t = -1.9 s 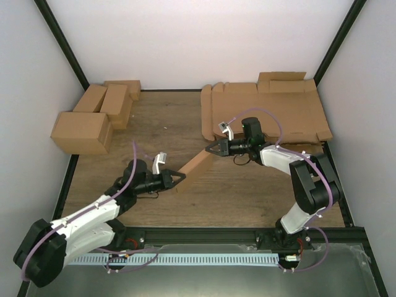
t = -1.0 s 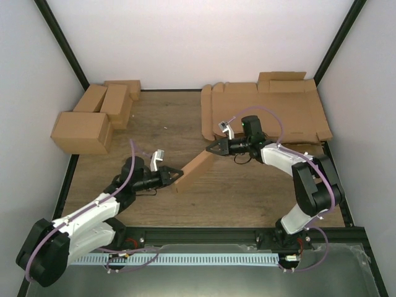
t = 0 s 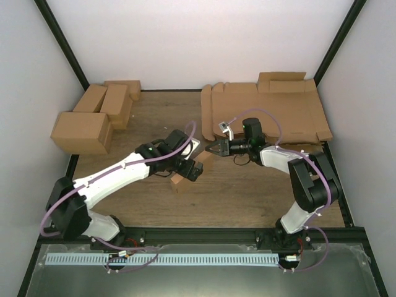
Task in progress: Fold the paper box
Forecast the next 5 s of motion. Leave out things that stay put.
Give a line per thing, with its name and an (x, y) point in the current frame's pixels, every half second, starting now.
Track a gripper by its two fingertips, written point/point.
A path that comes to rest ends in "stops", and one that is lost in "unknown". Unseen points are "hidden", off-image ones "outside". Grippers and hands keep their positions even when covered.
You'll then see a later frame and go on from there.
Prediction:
small brown cardboard box: (195, 171) (193, 161) (192, 153) (196, 157) (195, 159) (195, 175) (200, 187) (200, 187) (200, 183) (200, 177) (200, 173)
robot's left gripper: (182, 160)/(201, 171) (183, 167)/(189, 172) (181, 153)/(187, 159) (185, 157)/(189, 165) (188, 156)/(193, 164) (190, 155)/(196, 166) (178, 167)/(198, 168) (178, 195)/(192, 188) (172, 193)/(184, 184) (173, 194)/(183, 183) (181, 187)/(186, 176)
robot's right gripper: (206, 149)/(206, 149) (207, 150)/(207, 150) (214, 140)/(223, 142) (219, 130)/(233, 141) (215, 138)/(221, 152) (214, 141)/(224, 157) (217, 151)/(230, 160) (219, 169)/(225, 170) (218, 170)/(220, 170) (221, 168)/(221, 168) (221, 168)/(221, 168)

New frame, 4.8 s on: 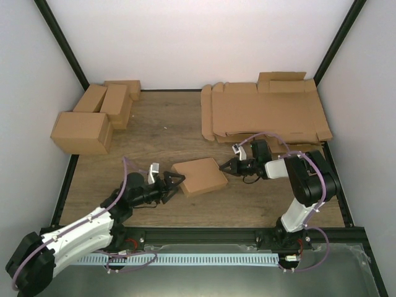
small brown cardboard box: (200, 177) (200, 165) (201, 153) (202, 141) (203, 138) (205, 134) (198, 110) (192, 89) (188, 93) (182, 95) (150, 92)
robot's left gripper: (178, 189)/(185, 177) (185, 185)/(189, 180) (181, 160)/(184, 157) (180, 147)/(182, 145) (181, 142)/(182, 141) (180, 138)/(182, 134) (172, 130)/(177, 121) (186, 119)/(189, 110) (188, 111)/(191, 106) (189, 110)/(191, 107) (158, 105)/(159, 101)
robot's right gripper: (221, 168)/(221, 168) (220, 169)/(222, 169) (222, 152)/(232, 154) (231, 132)/(238, 137) (231, 136)/(232, 139) (230, 137)/(230, 138) (231, 115)/(232, 118) (215, 99)/(216, 103) (210, 102)/(212, 106) (209, 103)/(210, 109) (211, 105)/(217, 115)

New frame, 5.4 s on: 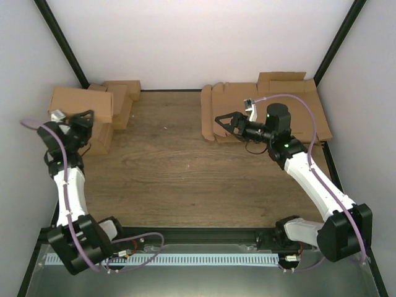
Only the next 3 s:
small brown cardboard box: (81, 105) (77, 112) (76, 119) (75, 123) stops
robot's left gripper: (91, 116)/(92, 111) (82, 123)/(83, 117) (78, 127)/(78, 121) (74, 140)/(76, 121) (80, 146)/(90, 126) (116, 142)/(137, 137) (104, 145)/(127, 139)
robot's right gripper: (217, 119)/(225, 125) (217, 123)/(225, 127) (218, 126)/(225, 129) (218, 126)/(225, 130) (226, 124)/(242, 126) (239, 146)/(260, 140) (257, 141)/(280, 138)

